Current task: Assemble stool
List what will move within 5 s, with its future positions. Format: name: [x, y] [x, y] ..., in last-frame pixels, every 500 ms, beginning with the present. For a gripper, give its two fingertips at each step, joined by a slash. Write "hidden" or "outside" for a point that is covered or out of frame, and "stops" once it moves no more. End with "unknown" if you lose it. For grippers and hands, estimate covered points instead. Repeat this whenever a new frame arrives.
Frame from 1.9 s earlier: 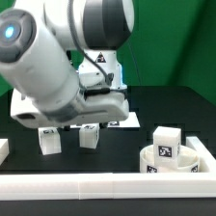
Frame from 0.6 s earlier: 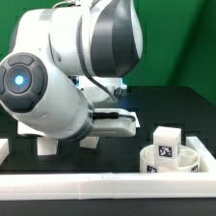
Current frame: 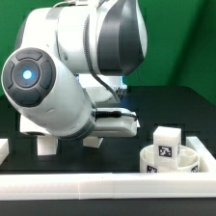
white tagged stool leg: [94, 133] [101, 126] [114, 117] [125, 112] [138, 111] [151, 112] [171, 110] [181, 112] [189, 108] [194, 117] [195, 119]
gripper: [83, 135]/[98, 135] [91, 126]/[106, 126] [112, 112]/[129, 111] [114, 112]/[132, 112] [131, 105]/[149, 104] [142, 102]/[161, 101] [161, 95]/[181, 92] [171, 93]/[191, 91] [178, 91]/[198, 89] [184, 98]/[203, 98] [186, 100]/[204, 100]

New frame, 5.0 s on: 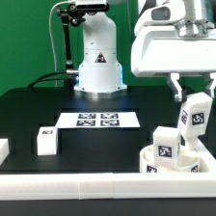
white tagged stool leg: [195, 119] [194, 117] [195, 118] [196, 121] [194, 124] [192, 127] [189, 130] [186, 132] [186, 132] [188, 132] [189, 132]
round white stool seat: [170, 163] [170, 163] [170, 163] [170, 163] [169, 162] [169, 162] [168, 162] [165, 163] stops
gripper: [186, 100]/[204, 100] [186, 98]/[203, 99] [186, 98]/[204, 99] [188, 102]/[205, 103] [185, 104]/[202, 104] [183, 109]/[200, 109] [182, 112]/[198, 113] [176, 113]/[192, 114] [168, 114]/[200, 116] [174, 111]/[207, 113] [171, 99]/[205, 101]

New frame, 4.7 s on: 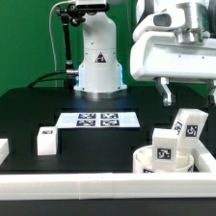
gripper: [175, 104]/[208, 105] [168, 97]/[202, 98] [165, 102]/[199, 101] [166, 98]/[201, 95] [169, 105]/[203, 102] [164, 109]/[197, 105] [169, 109]/[193, 102] [170, 109]/[181, 101] [185, 111]/[180, 102] [185, 112]/[173, 102] [193, 124]/[180, 112]

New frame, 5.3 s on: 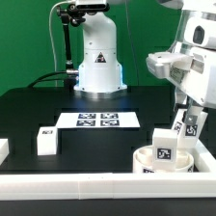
white tagged stool leg: [188, 132] [179, 132] [171, 133] [167, 132] [165, 133] [164, 133] [162, 133] [161, 134] [165, 134] [172, 135] [173, 136]
white tagged stool leg: [165, 150] [152, 148] [139, 146] [127, 142] [124, 141] [124, 140] [124, 139] [125, 137] [130, 135] [139, 135] [140, 136]
round white stool seat: [163, 163] [153, 161] [145, 161] [140, 158] [140, 157] [141, 157] [142, 156] [145, 156] [153, 156] [162, 157] [163, 157]
gripper: [190, 123]/[180, 113] [180, 121]/[175, 115] [166, 122]/[170, 116] [159, 121]/[170, 117] [156, 120]/[172, 118] [154, 119]/[173, 119] [154, 119]/[174, 120] [155, 118]/[175, 121] [163, 119]/[179, 122] [173, 120]/[184, 123] [173, 119]/[187, 124]

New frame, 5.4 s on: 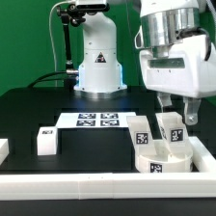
gripper: [170, 115]/[189, 121] [165, 113]/[192, 116] [153, 115]/[192, 115] [148, 117]/[189, 115] [151, 117]/[189, 113] [161, 116]/[194, 110] [165, 116]/[185, 110] [170, 118]/[174, 112] [185, 123]/[171, 116] [183, 126]/[172, 120] [180, 125]/[173, 121]

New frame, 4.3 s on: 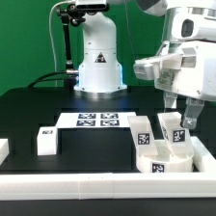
white tagged stool leg: [176, 137] [177, 138] [178, 139] [178, 140] [178, 140] [179, 140] [181, 141] [181, 141] [182, 142] [183, 143] [185, 143]
round white stool seat: [165, 158] [167, 160] [169, 161] stops
gripper: [186, 126]/[171, 119] [181, 125]/[173, 121] [179, 125]/[178, 121] [173, 125]/[180, 123] [171, 124]/[184, 123] [170, 124]/[190, 125] [170, 125]/[193, 127] [172, 124]/[195, 128] [175, 126]/[194, 130] [177, 129]/[191, 135] [181, 128]/[190, 135]

